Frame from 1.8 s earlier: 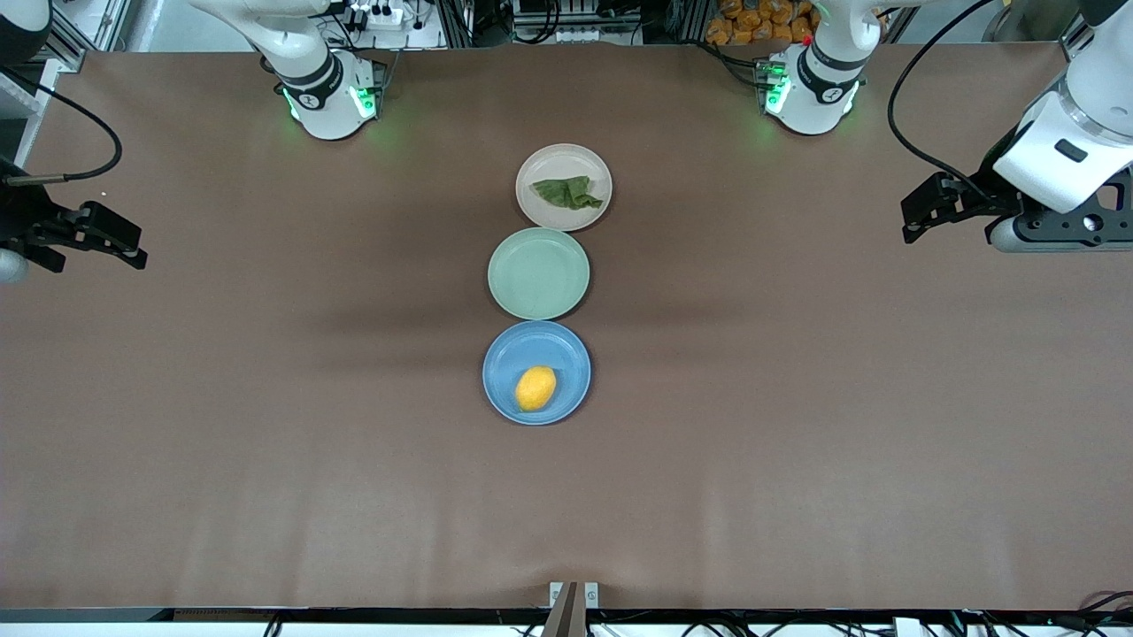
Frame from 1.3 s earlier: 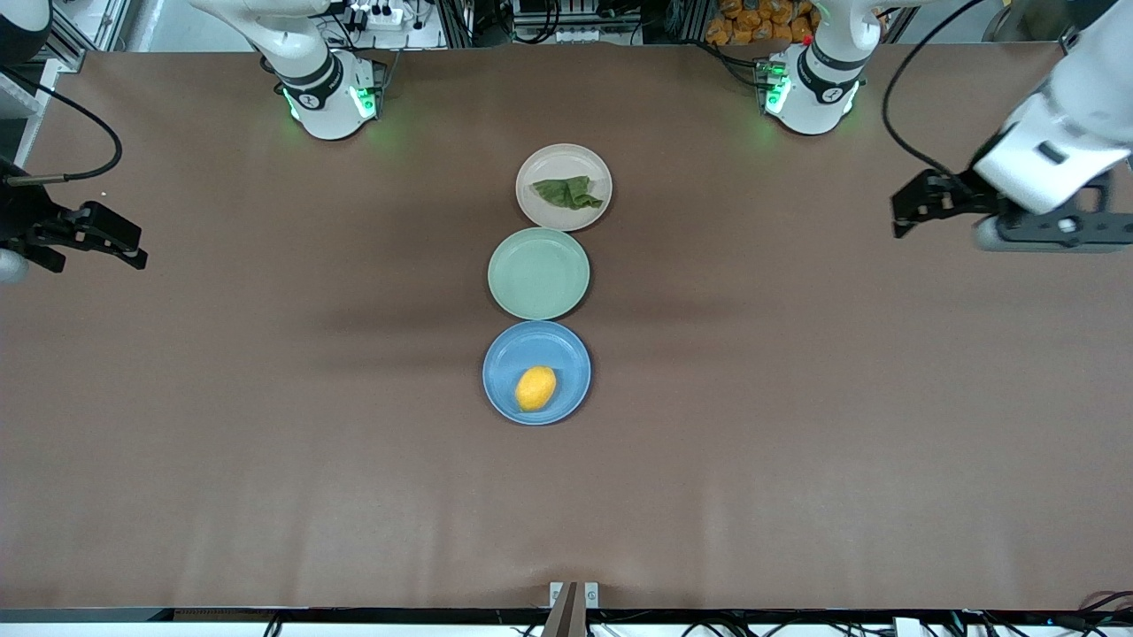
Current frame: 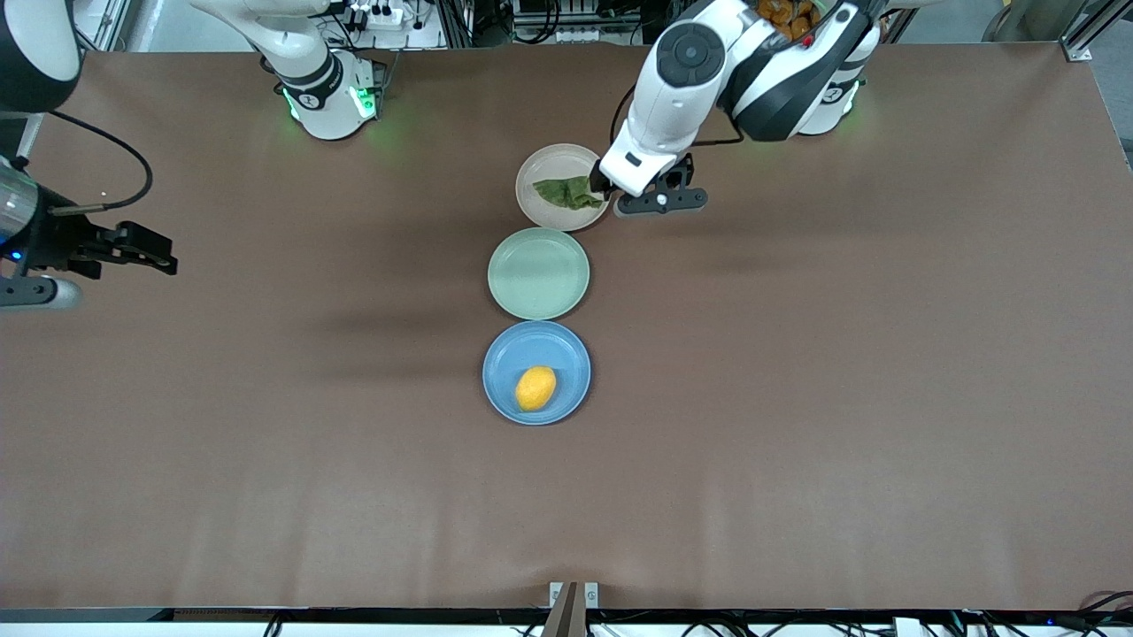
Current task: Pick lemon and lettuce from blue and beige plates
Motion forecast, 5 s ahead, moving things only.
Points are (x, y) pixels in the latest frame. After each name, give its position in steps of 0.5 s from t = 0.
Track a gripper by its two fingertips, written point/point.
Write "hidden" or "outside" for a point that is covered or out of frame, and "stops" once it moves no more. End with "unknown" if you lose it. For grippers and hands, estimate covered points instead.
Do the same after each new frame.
yellow lemon: (535, 387) (535, 387) (535, 387) (535, 387) (535, 387) (535, 387) (535, 387) (530, 388) (509, 391) (482, 395) (373, 396)
green lettuce leaf: (566, 193) (566, 193) (566, 193) (566, 193) (566, 193) (566, 193) (566, 193) (570, 194) (589, 201) (612, 210) (706, 256)
robot's left gripper: (606, 196)/(658, 191) (597, 192)/(648, 188) (580, 191)/(629, 188) (546, 174)/(591, 172) (548, 181)/(590, 176) (547, 180)/(587, 176) (556, 183)/(584, 180) (569, 188)/(572, 188) (579, 197)/(581, 196) (607, 199)/(609, 199) (690, 247)/(692, 247)
robot's right gripper: (105, 273)/(175, 268) (219, 325)/(281, 317) (343, 359)/(397, 367) (431, 368)/(478, 389) (477, 382)/(519, 403) (505, 377)/(544, 399) (519, 374)/(558, 396) (527, 377)/(555, 393) (529, 380)/(554, 395) (472, 380)/(501, 395) (362, 384)/(393, 396)

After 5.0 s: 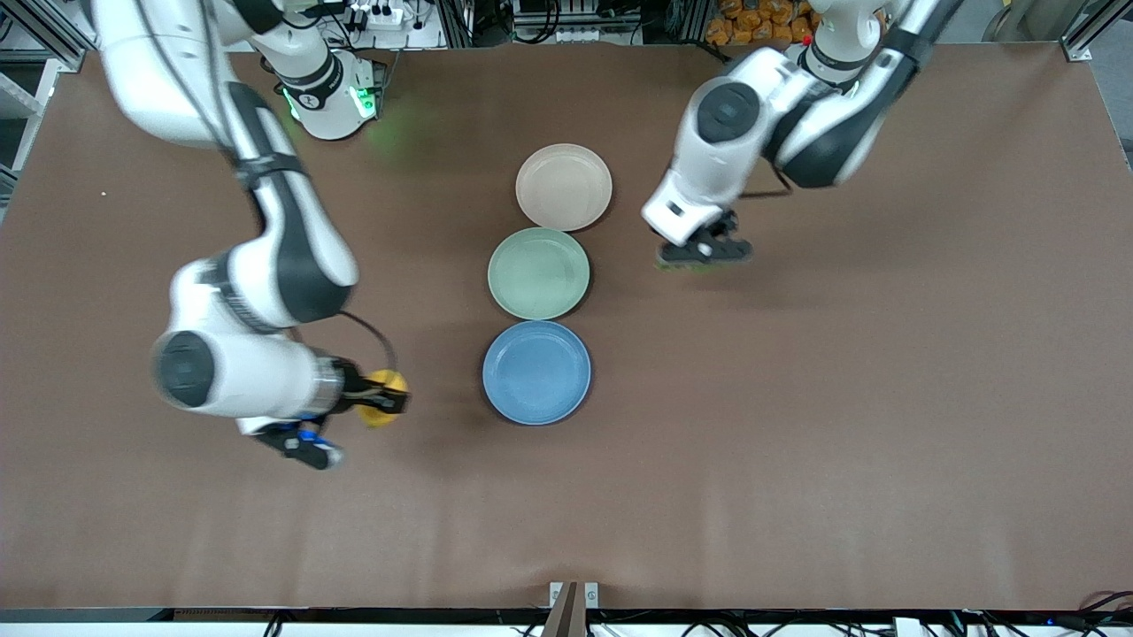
yellow lemon: (381, 398) (292, 375) (264, 356) (269, 344) (276, 338) stops
green lettuce leaf: (699, 253) (776, 289) (820, 326) (826, 351) stops
robot's left gripper: (682, 243)/(684, 243) (774, 280)/(777, 280) (820, 313)/(822, 313) (827, 341)/(831, 341) (827, 352)/(865, 358) (868, 337)/(927, 345) (905, 321)/(974, 329) (908, 277)/(981, 287) (891, 242)/(967, 243) (947, 227)/(1024, 223) (945, 207)/(1023, 205)
robot's right gripper: (373, 384)/(405, 397) (279, 367)/(311, 372) (248, 348)/(278, 350) (262, 336)/(291, 337) (259, 331)/(290, 332) (238, 331)/(282, 331) (177, 333)/(227, 332) (105, 315)/(169, 310) (111, 279)/(179, 277) (96, 237)/(169, 236) (86, 223)/(160, 222)

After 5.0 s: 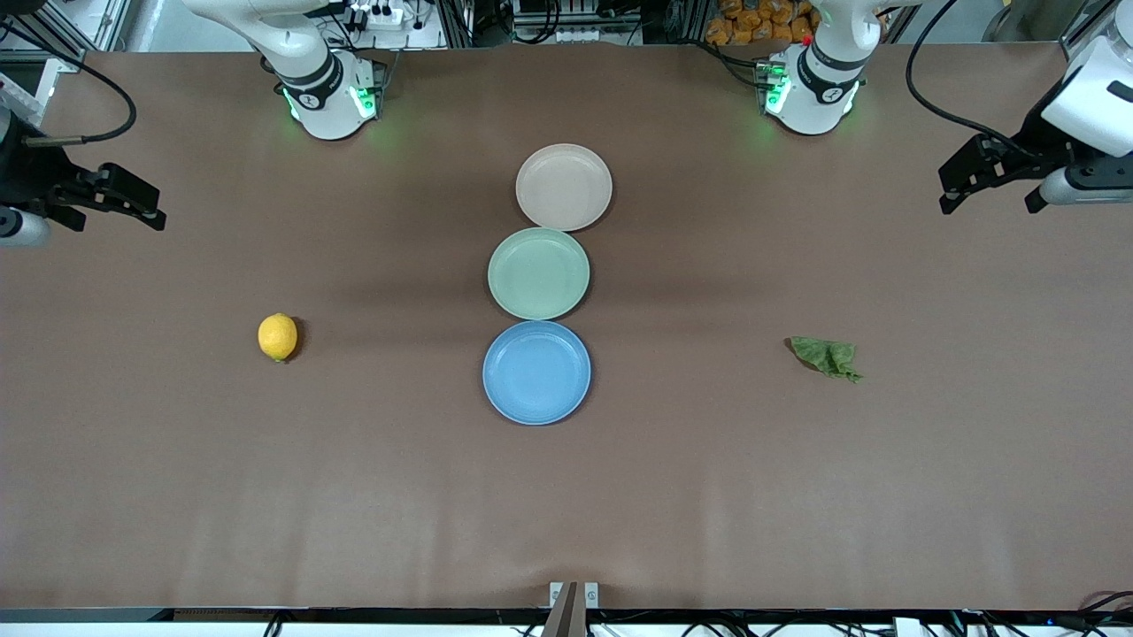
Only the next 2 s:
robot's right gripper: (88, 224)/(161, 223) (75, 223)/(150, 222) (62, 224)/(140, 223) (60, 231)/(139, 229) (55, 236)/(134, 235)

